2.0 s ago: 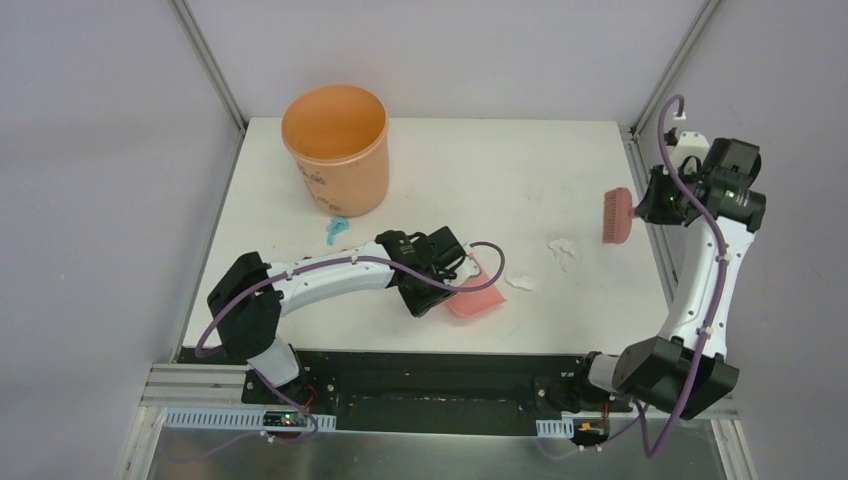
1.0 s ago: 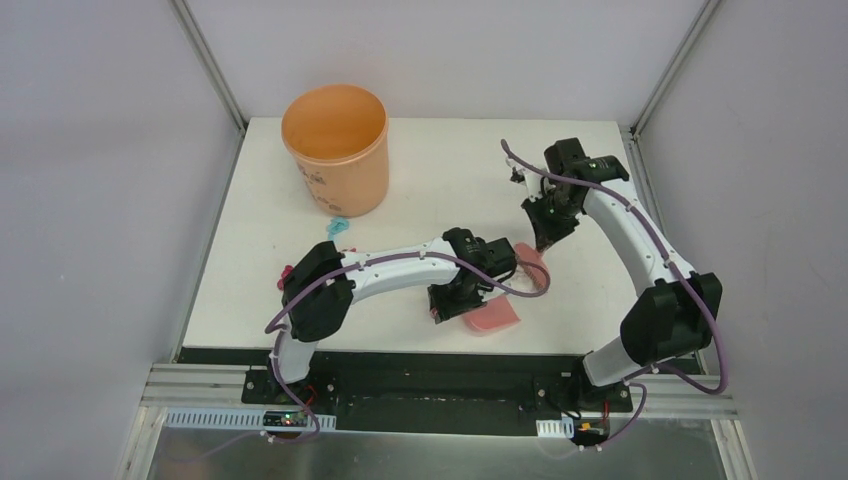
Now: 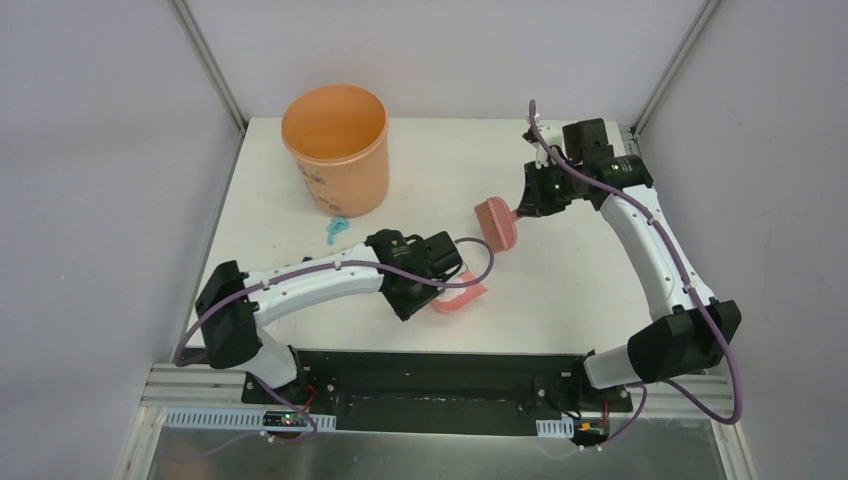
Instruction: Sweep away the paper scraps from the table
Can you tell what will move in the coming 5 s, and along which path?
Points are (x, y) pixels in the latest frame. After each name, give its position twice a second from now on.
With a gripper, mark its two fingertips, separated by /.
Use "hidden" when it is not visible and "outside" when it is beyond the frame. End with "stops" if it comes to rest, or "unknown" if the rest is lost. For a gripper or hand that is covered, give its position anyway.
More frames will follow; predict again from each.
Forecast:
pink dustpan: (456, 290) (423, 275) (390, 259) (370, 250) (388, 260) (406, 271) (435, 302) (446, 302) (453, 301) (439, 298) (426, 293)
pink hand brush: (501, 221) hidden hidden hidden hidden (511, 202) (517, 225) (479, 246) (476, 257) (485, 199) (464, 190)
small white paper scrap: (450, 290) (418, 277) (386, 263) (364, 253) hidden hidden (433, 309) (443, 306) (449, 308) (436, 307) (425, 298)
large white paper scrap: (457, 284) (424, 271) (391, 258) (368, 249) hidden hidden (439, 305) (450, 302) (455, 307) (442, 305) (431, 296)
light blue paper scrap: (337, 229) hidden hidden hidden hidden (445, 221) stops
thin magenta paper scrap: hidden hidden hidden hidden hidden (468, 257) (468, 257) (468, 270) (460, 293) (445, 290) (432, 284)
robot's left gripper: (399, 307)/(405, 315) (356, 299)/(365, 306) (322, 301)/(333, 306) (321, 300)/(331, 306) (325, 299)/(336, 305) (355, 305)/(363, 312) (387, 320)/(393, 328) (399, 321)/(405, 329) (404, 318)/(411, 326) (391, 323)/(399, 330) (384, 322)/(392, 328)
robot's right gripper: (520, 212)/(522, 211) (455, 204)/(456, 203) (380, 222)/(382, 222) (371, 224)/(372, 225) (468, 220)/(469, 221) (533, 205)/(534, 205) (528, 215)/(529, 214) (489, 233)/(490, 233) (485, 241)/(486, 240) (492, 182)/(493, 181) (461, 184)/(462, 182)

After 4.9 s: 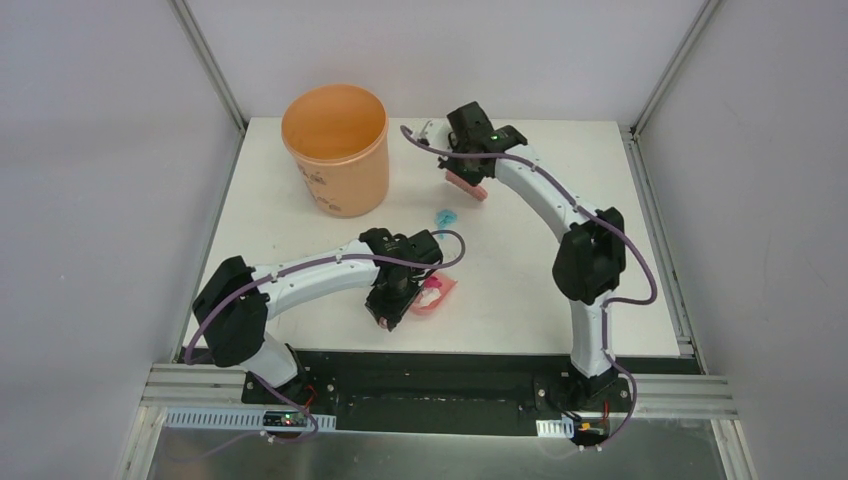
pink dustpan: (425, 293) (431, 293) (436, 295) (440, 291) (443, 286) (449, 269) (456, 249) (466, 230) (471, 202) (441, 158) (395, 123)
pink hand brush: (466, 183) (444, 237) (451, 262) (465, 253) (480, 242) (528, 238) (522, 244) (499, 260) (491, 266) stops
small white paper scrap: (424, 298) (429, 300) (435, 306) (440, 301) (444, 297) (453, 283) (460, 267) (471, 249) (480, 222) (454, 178) (410, 138)
large white paper scrap: (431, 296) (435, 296) (440, 303) (446, 299) (450, 294) (460, 283) (465, 266) (476, 247) (486, 219) (461, 174) (416, 134)
light blue paper scrap: (445, 221) hidden hidden hidden (450, 273) (457, 257) (467, 235) (477, 215) (481, 188) (448, 141) (395, 103)
thin magenta paper scrap: (432, 284) (436, 285) (435, 295) (438, 289) (441, 282) (456, 272) (466, 253) (475, 234) (481, 208) (453, 163) (405, 124)
robot's left gripper: (384, 322)/(392, 328) (389, 324)/(397, 329) (392, 326)/(400, 332) (397, 312)/(405, 318) (398, 313)/(406, 320) (410, 304)/(417, 310) (418, 293)/(425, 300) (432, 269)/(440, 275) (441, 255)/(449, 261) (410, 212)/(420, 217) (368, 179)/(379, 182)
robot's right gripper: (468, 178)/(469, 176) (446, 226)/(447, 225) (453, 248)/(454, 247) (468, 243)/(468, 242) (485, 225)/(486, 224) (556, 217)/(557, 217) (547, 234)/(548, 234) (524, 252)/(525, 253) stops

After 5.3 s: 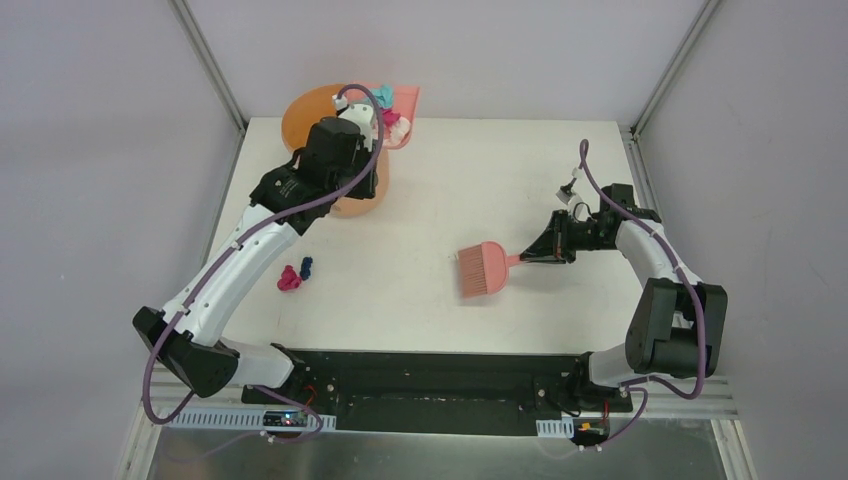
pink dustpan: (384, 118) (368, 111) (362, 113) (359, 103) (355, 95) (348, 91) (324, 115) (283, 150) (261, 148) (253, 145) (255, 145)
pink hand brush: (489, 268) (490, 268) (491, 268) (492, 267) (493, 266) (493, 266) (482, 272) (429, 273) (348, 258) (296, 260) (278, 276)
small white paper scrap: (398, 131) (375, 122) (362, 127) hidden hidden hidden hidden hidden hidden hidden hidden
large white paper scrap: (403, 126) (383, 115) (372, 119) hidden hidden hidden hidden hidden hidden hidden hidden
light blue paper scrap: (380, 97) (361, 92) (351, 101) hidden hidden hidden hidden hidden hidden hidden hidden
thin magenta paper scrap: (390, 117) (368, 107) (359, 113) hidden hidden hidden hidden hidden hidden hidden hidden
robot's left gripper: (365, 175)/(375, 177) (361, 161)/(371, 159) (365, 165)/(371, 161) (372, 148)/(372, 141) (372, 140)/(369, 133) (367, 139)/(365, 133) (329, 156)/(334, 153) (309, 221)/(317, 216) (284, 207)/(293, 202) stops
robot's right gripper: (522, 256)/(522, 257) (522, 257)/(523, 257) (523, 257)/(523, 257) (524, 256)/(525, 256) (524, 256)/(525, 256) (524, 256)/(525, 256) (524, 255)/(525, 256) (459, 248)/(460, 247) (374, 239)/(375, 238) (322, 241)/(323, 241) (290, 259)/(291, 259)

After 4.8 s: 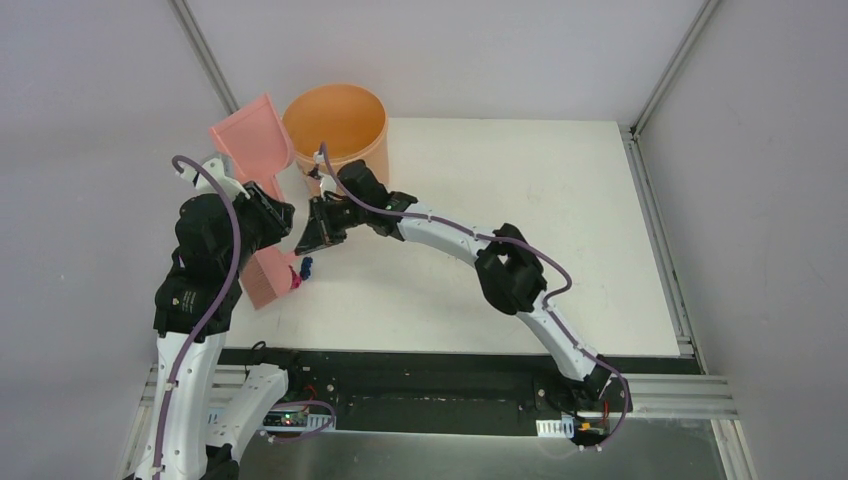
pink dustpan: (253, 145) (257, 145) (263, 145) (272, 142) (347, 159) (443, 233) (450, 276) (450, 287) stops
pink hand brush: (273, 272) (285, 281) (332, 273) (457, 240) (516, 214) (540, 198) (535, 205) (522, 214) (506, 224) (490, 235) (475, 239)
round magenta paper scrap: (288, 278) hidden hidden (469, 240) (490, 235) (490, 235) (490, 235) (487, 238) (482, 243) (475, 249) (444, 286)
dark blue paper scrap: (306, 268) (306, 268) (338, 251) (423, 204) stops
robot's left gripper: (280, 208)/(290, 204) (282, 208)/(291, 204) (284, 208)/(294, 205) (290, 207)/(300, 204) (338, 216)/(347, 216) (405, 269)/(413, 273) (407, 305)/(413, 311) stops
robot's right gripper: (298, 253)/(299, 253) (298, 269)/(299, 269) (345, 265)/(347, 265) (479, 229)/(480, 230) (540, 211)/(542, 212) (558, 196)/(560, 196) (551, 197)/(552, 197) (540, 194)/(541, 193) (527, 201)/(528, 200) (500, 222)/(501, 221) (490, 228)/(491, 228)

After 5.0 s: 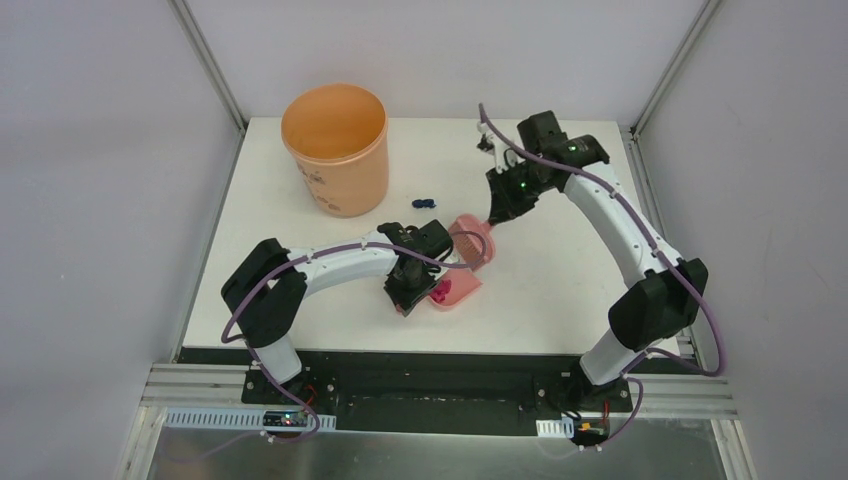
pink dustpan: (449, 288) (435, 281) (428, 273) stops
pink hand brush: (474, 239) (485, 187) (434, 191) (447, 200) (478, 196) (518, 162) (513, 169) (480, 191) (446, 245) (450, 245) (475, 234)
round magenta paper scrap: (441, 289) (425, 282) (419, 277) stops
dark blue paper scrap: (424, 203) (424, 203) hidden hidden hidden (472, 203) (472, 203) (472, 203) (429, 261) (424, 259) (420, 258)
robot's left gripper: (401, 306)/(407, 312) (389, 301)/(395, 307) (383, 296)/(389, 302) stops
robot's right gripper: (492, 221)/(494, 220) (500, 176)/(502, 176) (455, 177)/(456, 177) (460, 179)/(461, 180) (520, 203)/(521, 204) (551, 142)/(553, 143) (524, 160)/(526, 159) (480, 183)/(481, 182) (453, 227)/(454, 226) (465, 225)/(466, 224) (496, 214)/(497, 214)

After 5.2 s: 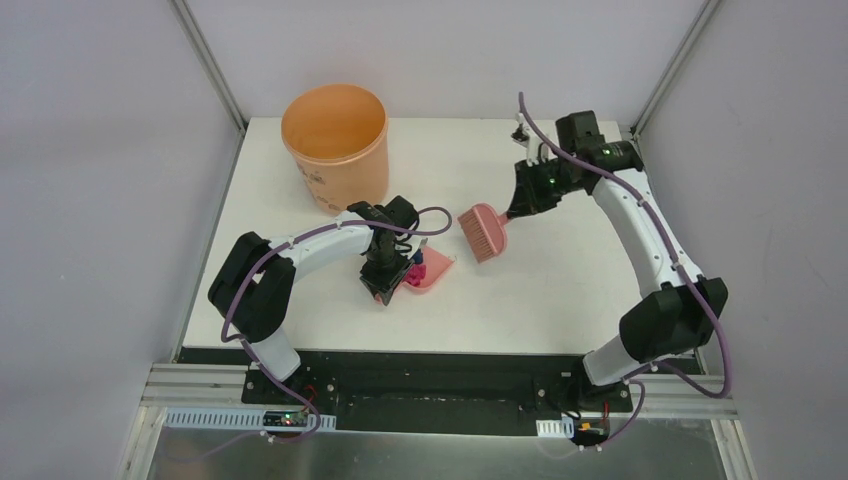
pink dustpan: (424, 269) (427, 265) (428, 257) (429, 247) (428, 255) (428, 268) (431, 266) (433, 267) (436, 269) stops
pink hand brush: (486, 229) (488, 259) (484, 267) (493, 262) (503, 248) (508, 230) (498, 212) (494, 209) (474, 196) (454, 223) (472, 228)
round magenta paper scrap: (416, 273) (420, 268) (426, 258) (432, 244) (434, 243) (435, 245) (435, 244) (435, 244) (437, 247) (439, 255) (431, 276)
dark blue paper scrap: (419, 257) (422, 252) (430, 243) (441, 230) (444, 227) (444, 228) (444, 228) (444, 228) (444, 228) hidden (439, 269)
robot's left gripper: (381, 297)/(388, 302) (386, 293)/(393, 297) (393, 271)/(400, 277) (396, 252)/(404, 258) (392, 280)/(399, 286) (389, 282)/(396, 288) (390, 288)/(397, 294) (391, 292)/(398, 297) stops
robot's right gripper: (510, 214)/(511, 214) (517, 251)/(518, 251) (518, 262)/(519, 263) (527, 255)/(527, 256) (544, 243)/(545, 244) (532, 203)/(533, 203) (517, 198)/(518, 198) (516, 192)/(517, 192) (486, 180)/(487, 179) (457, 212)/(458, 211) (494, 207)/(495, 206)

